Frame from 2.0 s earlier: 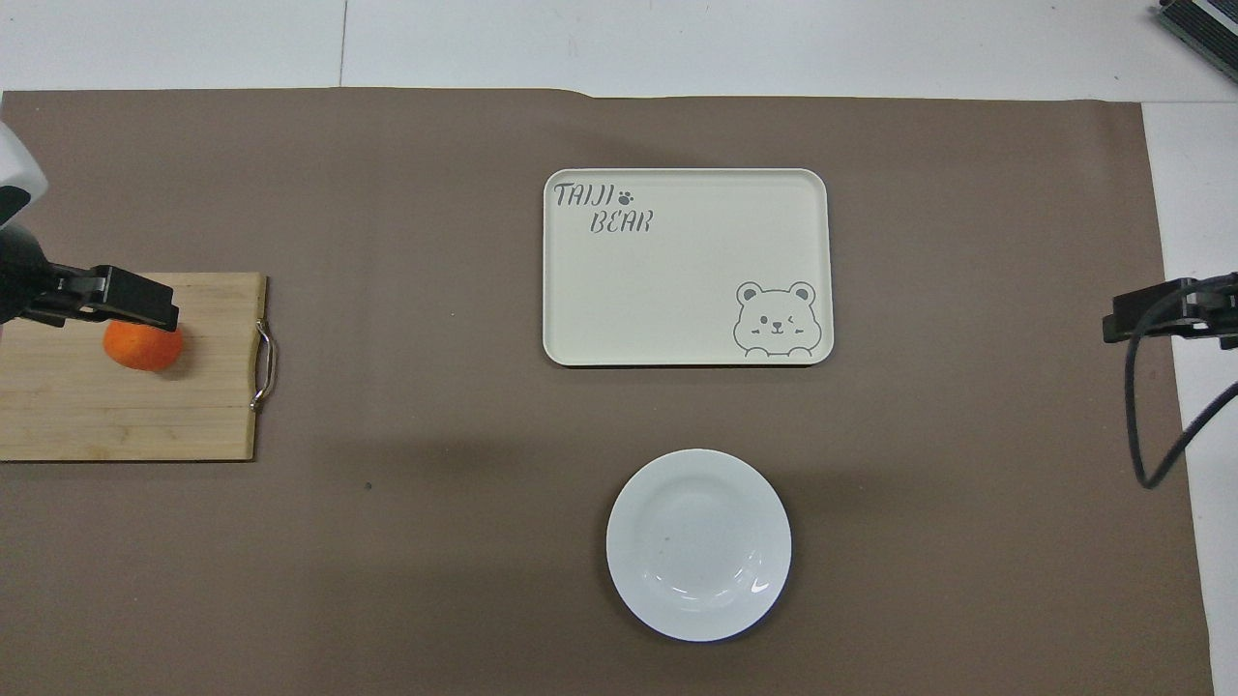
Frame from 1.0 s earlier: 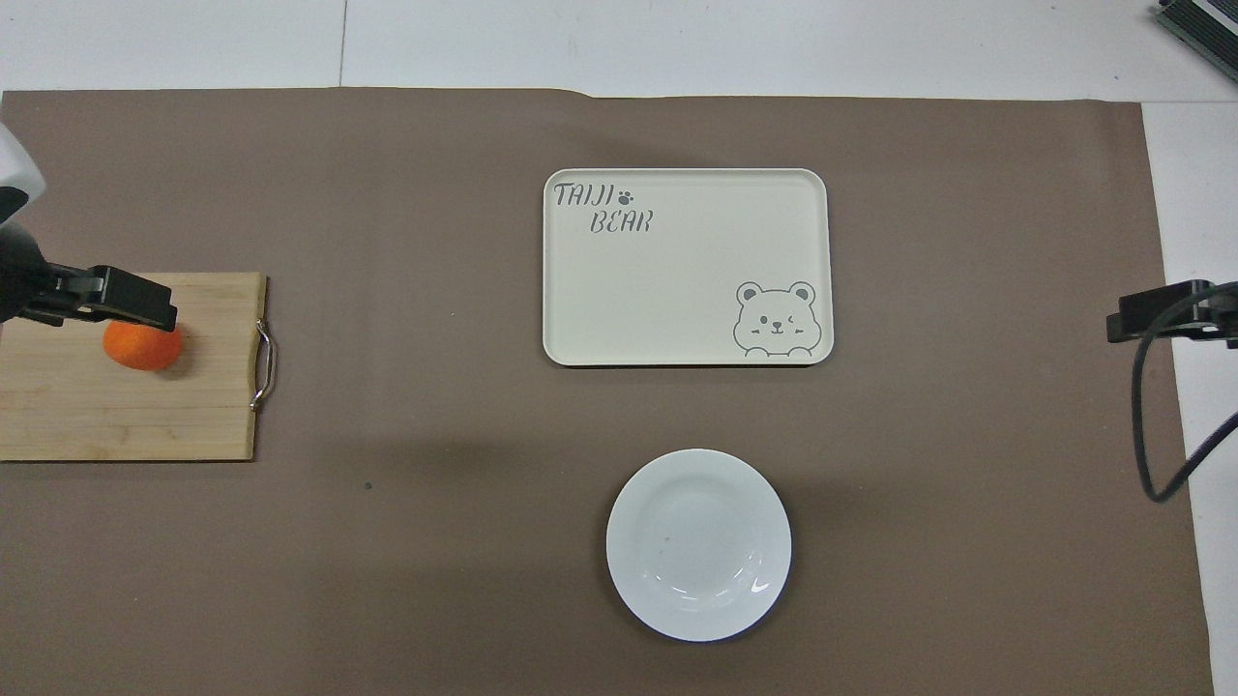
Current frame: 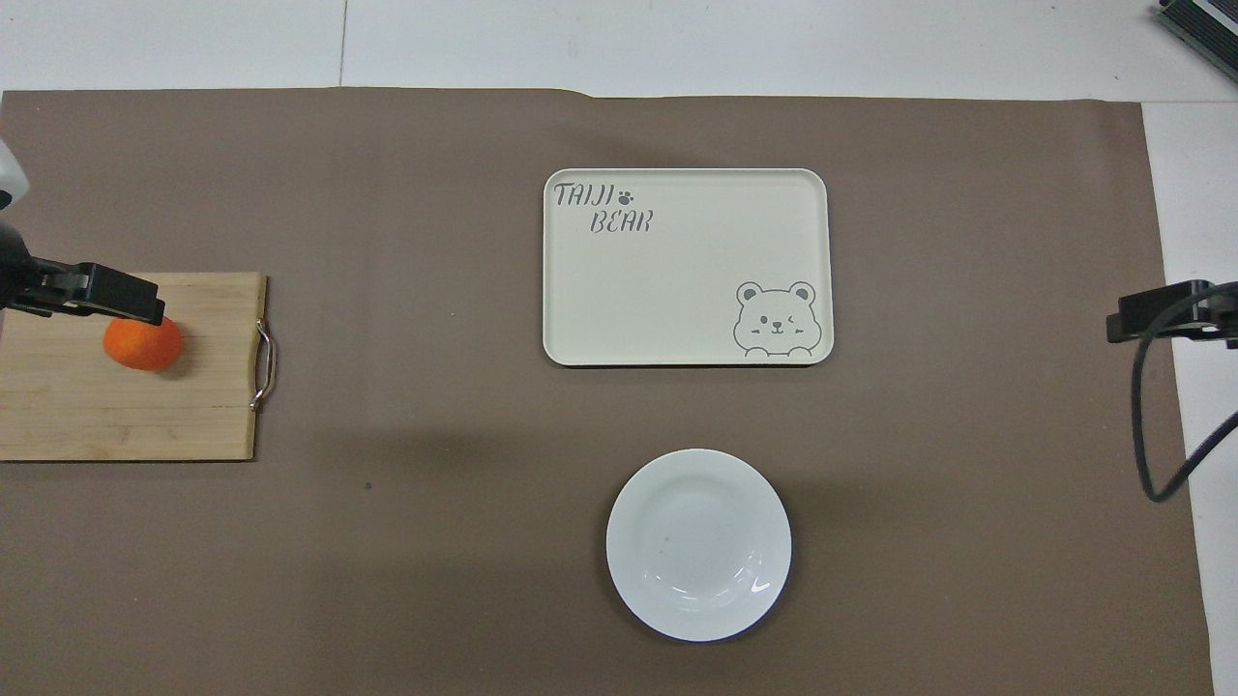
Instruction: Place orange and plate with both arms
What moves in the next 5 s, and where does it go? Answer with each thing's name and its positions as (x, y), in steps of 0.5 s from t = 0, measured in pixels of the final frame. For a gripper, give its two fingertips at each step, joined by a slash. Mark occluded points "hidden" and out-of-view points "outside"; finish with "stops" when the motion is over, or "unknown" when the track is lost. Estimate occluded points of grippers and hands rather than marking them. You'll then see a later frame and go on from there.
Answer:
orange: (145, 340) (145, 340) (145, 340) (145, 340) (145, 340) (145, 335) (119, 318) (72, 301) (110, 299) (290, 303) (425, 367)
robot's left gripper: (104, 318)/(8, 304) (84, 330)/outside (134, 344)/(57, 334) (158, 344)/(86, 336) (177, 353)/(108, 345) (175, 350)/(121, 343) (155, 335)/(98, 331) (97, 318)/(30, 316) (166, 310)/(94, 311) (333, 323)/(262, 321) (458, 385)/(387, 370)

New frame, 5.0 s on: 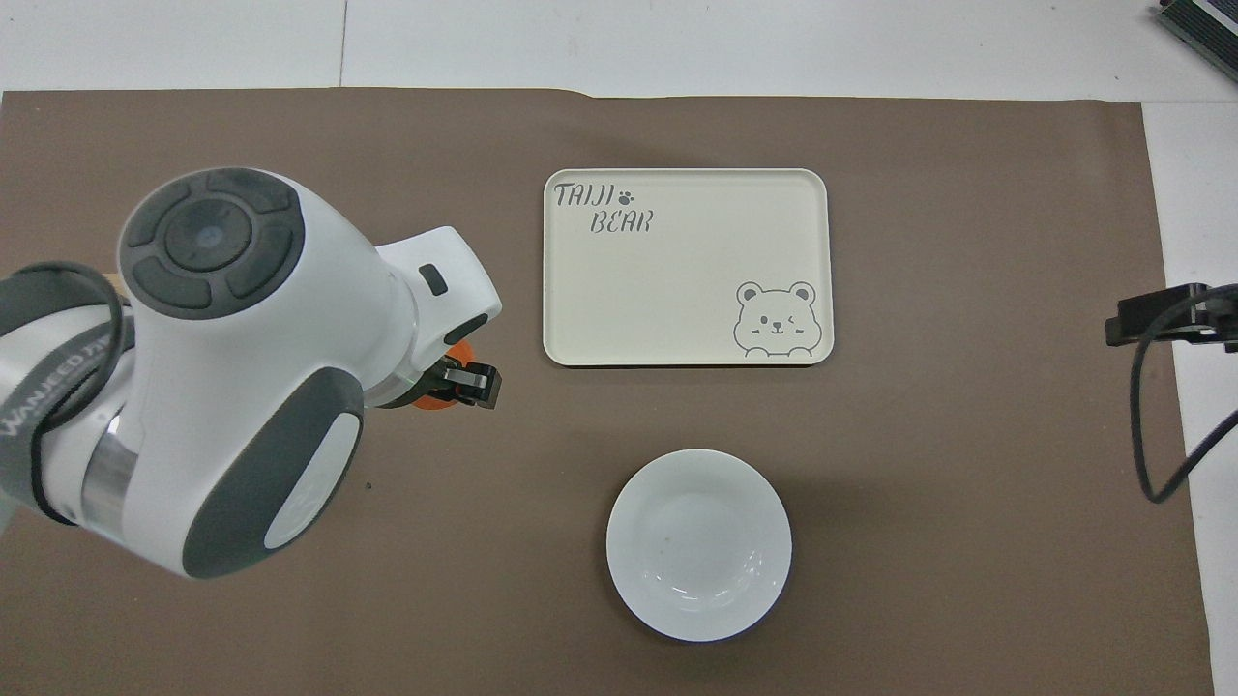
orange: (433, 371) hidden hidden hidden (682, 526) (687, 536) hidden (685, 536) stops
robot's left gripper: (464, 388)/(393, 373) (594, 421)/(529, 407) (674, 475)/(615, 462) (691, 510)/(634, 496) (709, 540)/(654, 532) (712, 539)/(650, 533) (684, 490)/(610, 492) (557, 379)/(478, 389) (388, 326)/(305, 333) (246, 316)/(158, 319) (191, 315)/(92, 316)
robot's right gripper: (1228, 339)/(1117, 332) (1228, 339)/(1117, 332) (1227, 339)/(1116, 333) (1227, 339)/(1116, 333) (1227, 339)/(1116, 333) (1227, 340)/(1116, 333) (1190, 345)/(1088, 336) (1076, 344)/(1005, 330) (968, 348)/(915, 349) (849, 404)/(807, 407) (812, 442)/(781, 446)

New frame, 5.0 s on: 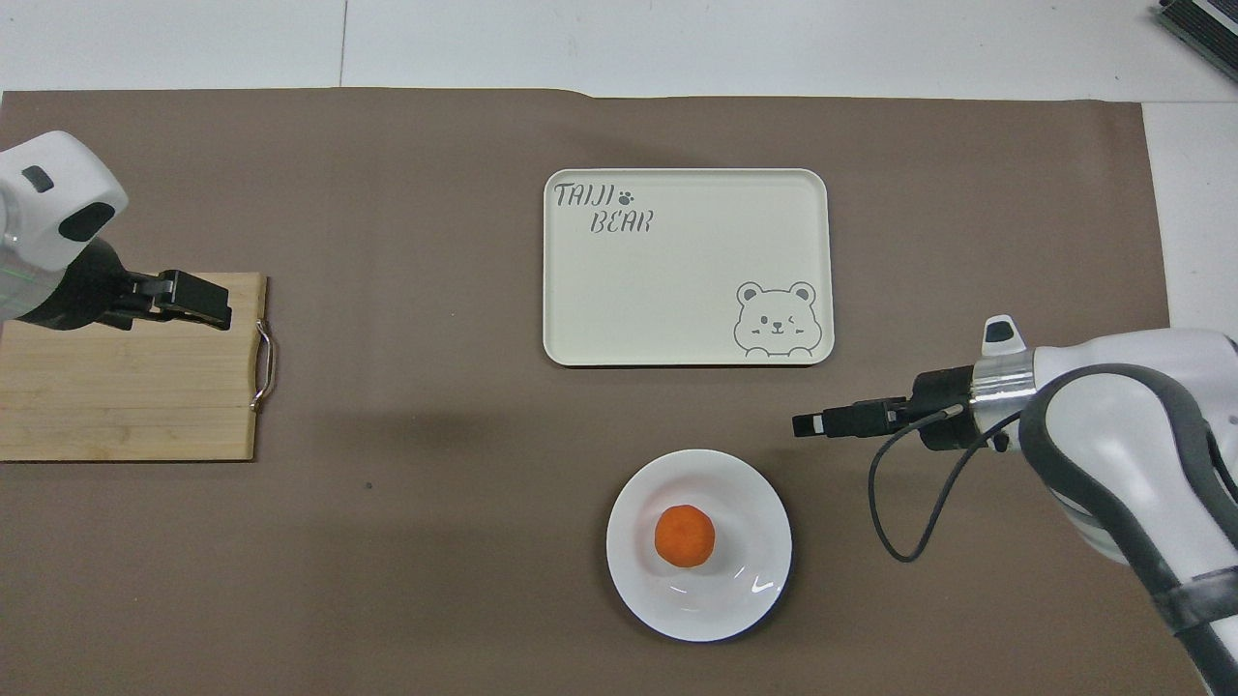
orange: (685, 536) (685, 536) (685, 536) (685, 536) (681, 536) (679, 513) (660, 515) (655, 469) (658, 404) (648, 311) (651, 239)
white plate: (698, 545) (698, 545) (698, 545) (698, 545) (696, 545) (686, 544) (688, 512) (698, 455) (701, 391) (692, 308) (682, 264)
robot's left gripper: (193, 316)/(95, 317) (181, 317)/(82, 316) (181, 317)/(82, 316) (178, 318)/(79, 316) (173, 323)/(72, 320) stops
robot's right gripper: (815, 439)/(783, 444) (796, 473)/(768, 477) (790, 505)/(764, 509) (768, 527)/(744, 530) (756, 528)/(741, 530) (747, 529)/(746, 529) (752, 504)/(751, 505) (769, 429)/(768, 429) (770, 342)/(769, 341) (754, 281)/(753, 281) (745, 268)/(744, 267)

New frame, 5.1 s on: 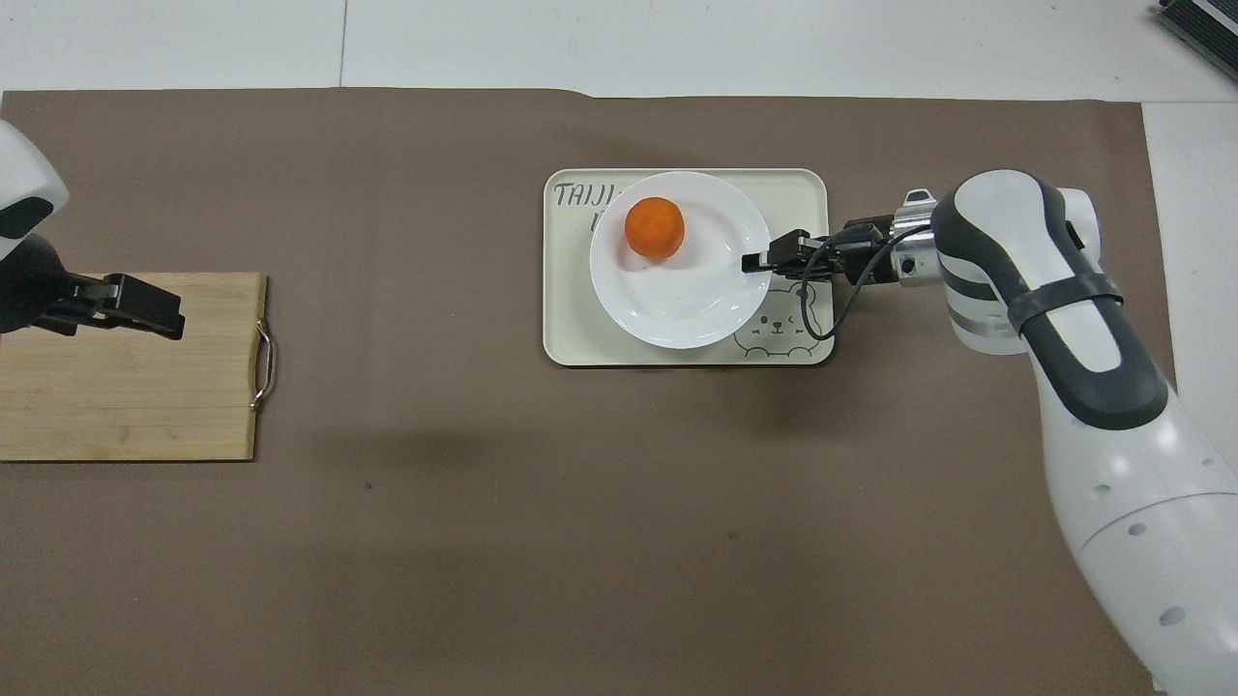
robot's right gripper: (744, 269)/(743, 268) (740, 271)/(739, 270) (759, 272)/(739, 256) (822, 255)/(785, 232) (927, 261)/(871, 237) (1027, 287)/(953, 271) (1147, 310)/(1057, 296) (1190, 329)/(1096, 316) outside/(1143, 333) outside/(1150, 343) outside/(1167, 344)

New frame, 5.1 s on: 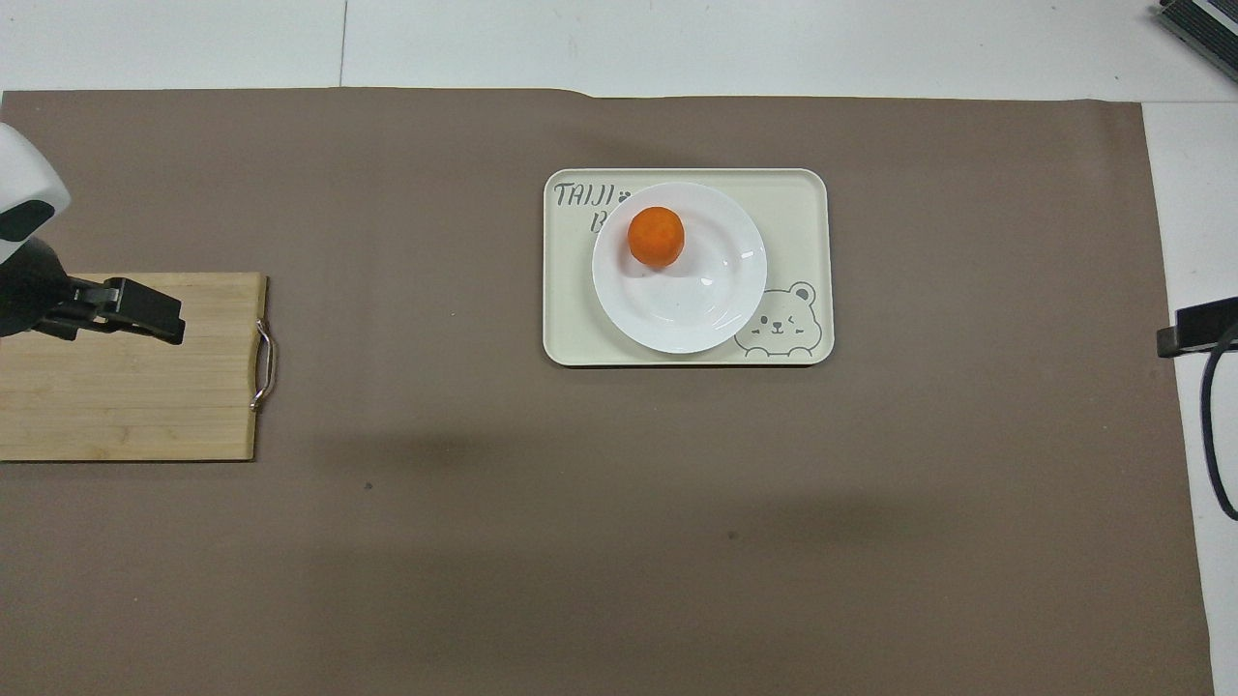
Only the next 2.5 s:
robot's left gripper: (171, 330)/(70, 328) (171, 330)/(70, 328) (171, 330)/(70, 328) (171, 330)/(70, 327) (162, 333)/(62, 320) (141, 332)/(36, 318)
robot's right gripper: outside/(1168, 344) outside/(1147, 350) outside/(1136, 345) outside/(1139, 342) stops

